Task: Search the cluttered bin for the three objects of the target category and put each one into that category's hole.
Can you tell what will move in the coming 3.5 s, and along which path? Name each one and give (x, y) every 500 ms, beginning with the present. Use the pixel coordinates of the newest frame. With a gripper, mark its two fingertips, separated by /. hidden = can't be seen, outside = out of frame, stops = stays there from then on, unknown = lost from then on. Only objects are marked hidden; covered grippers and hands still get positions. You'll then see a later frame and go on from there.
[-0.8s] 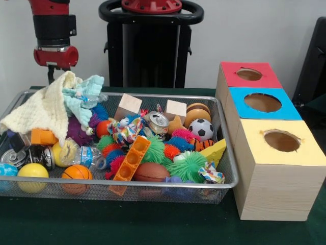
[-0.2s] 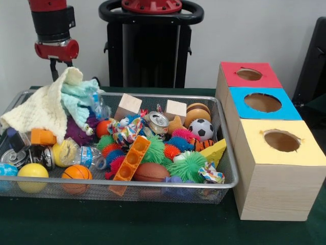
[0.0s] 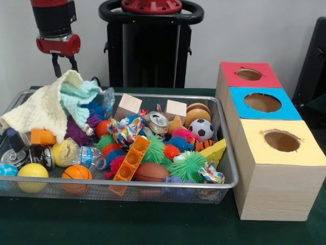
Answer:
gripper: (73, 79)/(60, 78) (77, 68)/(64, 67) (80, 68)/(67, 67) (84, 69)/(70, 68) (88, 69)/(73, 69) (91, 70)/(76, 70) (93, 69)/(77, 69) (98, 70)/(82, 70)

